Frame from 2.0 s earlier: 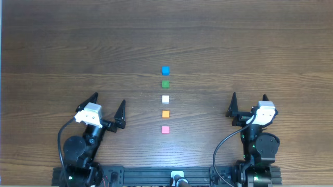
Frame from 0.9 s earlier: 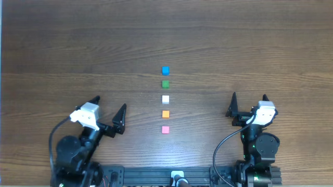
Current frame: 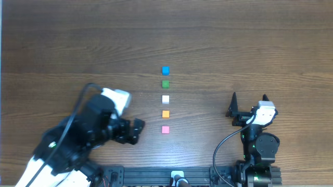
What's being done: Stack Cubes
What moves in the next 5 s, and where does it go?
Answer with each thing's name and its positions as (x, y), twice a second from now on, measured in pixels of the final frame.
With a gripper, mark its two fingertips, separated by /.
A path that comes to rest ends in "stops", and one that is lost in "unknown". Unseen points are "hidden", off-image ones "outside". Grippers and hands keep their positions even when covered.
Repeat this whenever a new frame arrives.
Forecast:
robot's left gripper: (116, 114)/(142, 122) (139, 125)/(165, 129) (151, 130)/(175, 132) (152, 132)/(176, 131) (150, 133)/(174, 131) (153, 130)/(174, 131) (155, 131)/(171, 132) (158, 130)/(169, 131) (162, 130)/(167, 130) (160, 129)/(165, 130) (164, 107)/(169, 107)

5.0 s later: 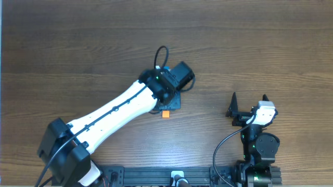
robot's left gripper: (164, 107)/(169, 107) (162, 100)/(167, 100) (164, 99)/(169, 99) (163, 97)/(168, 97) (164, 97)/(169, 97) (162, 97)/(167, 97) (162, 97)/(167, 97) (163, 97)/(168, 97) (163, 97)/(168, 97) (162, 97)/(170, 97) (155, 99)/(173, 99)

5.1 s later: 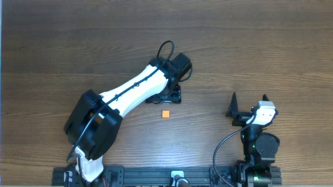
robot's left gripper: (154, 100)/(172, 100) (157, 113)/(176, 114) (159, 117)/(175, 117) (158, 118)/(174, 118) (162, 117)/(169, 117) (163, 117)/(168, 117) (161, 117)/(166, 117) (162, 96)/(168, 96) stops

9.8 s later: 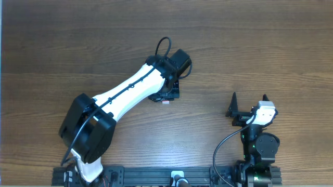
robot's left gripper: (162, 98)/(167, 98) (162, 97)/(167, 97) (162, 97)/(167, 97) (162, 98)/(167, 97) (160, 98)/(169, 97) (149, 94)/(174, 93) (87, 71)/(119, 64) (73, 66)/(109, 67) (45, 81)/(86, 87) (82, 93)/(112, 100) (85, 90)/(114, 97)

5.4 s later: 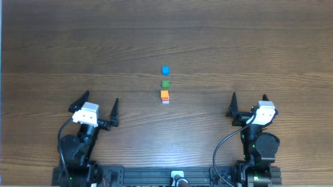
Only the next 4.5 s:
robot's right gripper: (235, 93)/(263, 95) (235, 93)/(263, 95) (227, 92)/(256, 87) (234, 88)/(268, 79) (188, 52)/(220, 40) (151, 69)/(177, 60) (151, 74)/(175, 72) (157, 78)/(178, 78) (159, 82)/(178, 81) (158, 83)/(175, 82)

